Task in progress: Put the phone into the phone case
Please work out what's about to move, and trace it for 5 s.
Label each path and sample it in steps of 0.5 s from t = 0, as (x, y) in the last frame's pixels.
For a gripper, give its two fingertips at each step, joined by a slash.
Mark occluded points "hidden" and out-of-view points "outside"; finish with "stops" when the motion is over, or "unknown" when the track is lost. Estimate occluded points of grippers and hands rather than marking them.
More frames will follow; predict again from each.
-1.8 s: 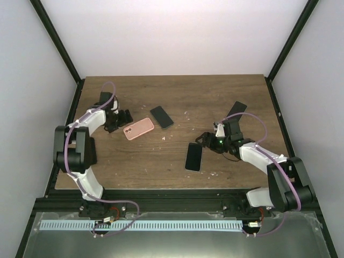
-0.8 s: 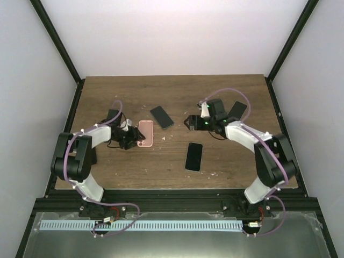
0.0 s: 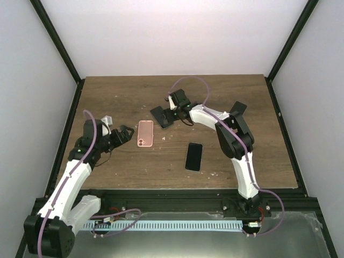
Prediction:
pink phone case: (145, 133) (145, 133) (145, 133) (145, 133) (145, 133) (145, 133) (145, 133) (147, 134) (155, 141) (167, 151) (168, 153)
dark blue-edged phone: (162, 117) (162, 117) (163, 119) (166, 123) (169, 126) (184, 132) (185, 132) (186, 132) (188, 135) (187, 140) (177, 149)
robot's left gripper: (119, 138)/(133, 130) (119, 142)/(132, 133) (118, 142)/(132, 134) (120, 145)/(133, 137) (123, 139)/(132, 134) (128, 137)/(137, 133) (133, 134)/(140, 132) (139, 137)/(139, 137) (143, 139)/(143, 139) (160, 155)/(160, 155) (160, 158)/(161, 157)
robot's right gripper: (162, 117)/(176, 113) (155, 118)/(169, 112) (155, 120)/(168, 112) (156, 121)/(167, 114) (162, 128)/(174, 123) (177, 133)/(189, 130) (179, 132)/(191, 130) (179, 133)/(192, 130) (182, 137)/(195, 135) (180, 140)/(193, 140) (168, 150)/(181, 151)

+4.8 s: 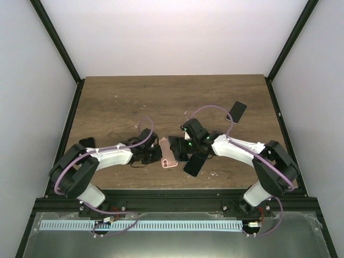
dark blue-edged phone: (178, 149) (174, 150) (169, 152) (167, 153) (167, 154) (167, 154) (167, 154) (167, 154) (165, 155) stops
robot's left gripper: (162, 157)/(162, 156) (153, 156)/(156, 154) (145, 157)/(150, 153) (146, 158)/(151, 154) (148, 158)/(153, 154) (155, 155)/(159, 152) (157, 155)/(160, 153) (159, 155)/(163, 153) (159, 156)/(161, 154) (156, 155)/(160, 152) (154, 157)/(158, 154)
robot's right gripper: (171, 148)/(184, 148) (164, 150)/(178, 151) (160, 152)/(174, 150) (160, 153)/(175, 150) (159, 153)/(175, 150) (172, 151)/(179, 150) (171, 153)/(175, 152) (172, 153)/(174, 153) (171, 153)/(173, 153) (166, 152)/(174, 152) (162, 155)/(173, 156)

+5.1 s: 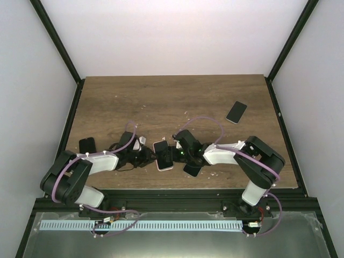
pink phone case: (163, 156) (161, 157) (158, 156) (158, 159) (159, 159) (159, 160) (158, 160) (158, 153) (158, 146) stops
dark blue-edged phone: (163, 155) (161, 157) (158, 156) (158, 159) (158, 159) (158, 160) (158, 160) (158, 153) (158, 146) stops
robot's left gripper: (154, 159)/(158, 157) (155, 162)/(158, 159) (153, 163)/(158, 159) (153, 165)/(157, 162) (153, 165)/(157, 162) (153, 165)/(157, 162) (153, 165)/(157, 162) (151, 158)/(158, 153) (149, 146)/(151, 143) (151, 146)/(151, 145) (151, 145)/(151, 144)
robot's right gripper: (161, 156)/(172, 157) (160, 155)/(169, 158) (158, 153)/(165, 156) (158, 159)/(163, 161) (161, 161)/(163, 162) (161, 162)/(163, 162) (162, 163)/(163, 164) (162, 155)/(163, 156) (165, 149)/(165, 149) (164, 151)/(165, 151) (166, 156)/(168, 157)

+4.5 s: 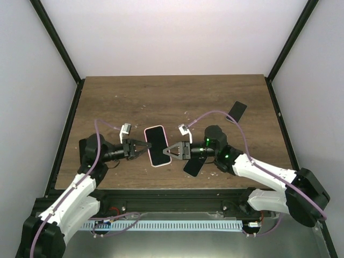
pink phone case: (157, 146) (158, 145) (158, 145) (158, 144) (161, 139) (163, 134) (164, 133) (165, 135) (166, 139) (168, 150) (169, 155)
dark blue-edged phone: (157, 146) (158, 145) (158, 145) (158, 144) (161, 139) (163, 134) (164, 133) (165, 135) (166, 139) (168, 150) (169, 155)
robot's left gripper: (151, 146)/(151, 145) (151, 145)/(152, 144) (152, 145)/(152, 144) (152, 144)/(152, 143) (152, 147)/(152, 143) (153, 147)/(153, 143) (156, 150)/(156, 145) (157, 148)/(158, 146) (158, 151)/(158, 150) (147, 153)/(156, 145) (138, 154)/(149, 145)
robot's right gripper: (164, 152)/(165, 151) (166, 156)/(168, 157) (167, 158)/(167, 158) (166, 155)/(167, 156) (167, 149)/(168, 150) (169, 145)/(169, 145) (169, 144)/(169, 145) (169, 147)/(169, 147) (171, 150)/(171, 151) (172, 162)/(173, 162) (170, 163)/(175, 166)

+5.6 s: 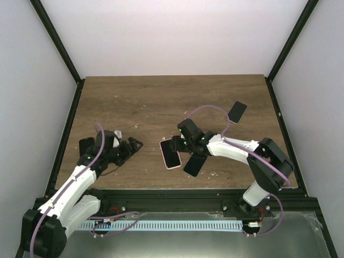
silver-edged phone: (236, 112) (236, 112) (236, 112) (236, 112) (236, 112) (236, 112) (237, 114) (237, 115) (238, 117) (236, 120) (234, 121)
black phone case: (88, 152) (88, 152) (88, 152) (88, 152) (88, 152) (88, 152) (93, 153) (100, 156) (107, 158) (115, 163) (116, 164)
robot's left gripper: (130, 154)/(142, 144) (125, 156)/(137, 144) (118, 155)/(131, 143) (89, 150)/(99, 132) (74, 144)/(82, 127) (65, 155)/(71, 136) (66, 154)/(74, 136) (75, 156)/(82, 139) (95, 153)/(102, 140) (113, 154)/(121, 142) (103, 155)/(110, 142)
robot's right gripper: (170, 145)/(179, 146) (174, 138)/(175, 138) (175, 141)/(175, 141) (187, 117)/(200, 120) (229, 105)/(241, 112) (232, 104)/(248, 112) (231, 108)/(247, 114) (230, 109)/(246, 114) (232, 113)/(245, 117) (230, 116)/(242, 121) (228, 117)/(240, 122)

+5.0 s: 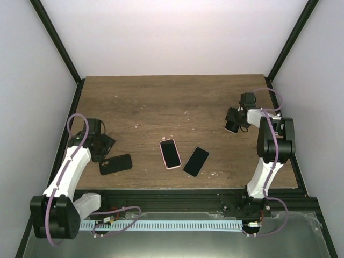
silver-edged phone: (234, 121) (234, 122) (233, 122) (233, 122) (232, 122) (227, 125) (215, 128) (198, 132) (184, 137) (167, 143) (155, 154)
black phone case: (116, 164) (116, 165) (117, 166) (118, 168) (129, 160) (139, 154) (141, 154) (141, 154) (145, 155) (153, 159) (153, 159)
robot's left gripper: (104, 156)/(111, 143) (124, 160)/(130, 155) (127, 161)/(132, 157) (131, 159)/(132, 158) (138, 145)/(138, 145) (146, 140)/(145, 134) (137, 129)/(144, 116) (125, 149)/(139, 139) (138, 156)/(148, 145) (138, 163)/(146, 149) (117, 149)/(126, 135)
robot's right gripper: (228, 117)/(240, 122) (227, 117)/(239, 122) (227, 117)/(239, 122) (226, 117)/(238, 122) (225, 118)/(237, 123) (221, 119)/(233, 124) (209, 126)/(221, 129) (191, 128)/(204, 130) (177, 135)/(190, 136) (157, 141)/(171, 141) (144, 152)/(158, 152)

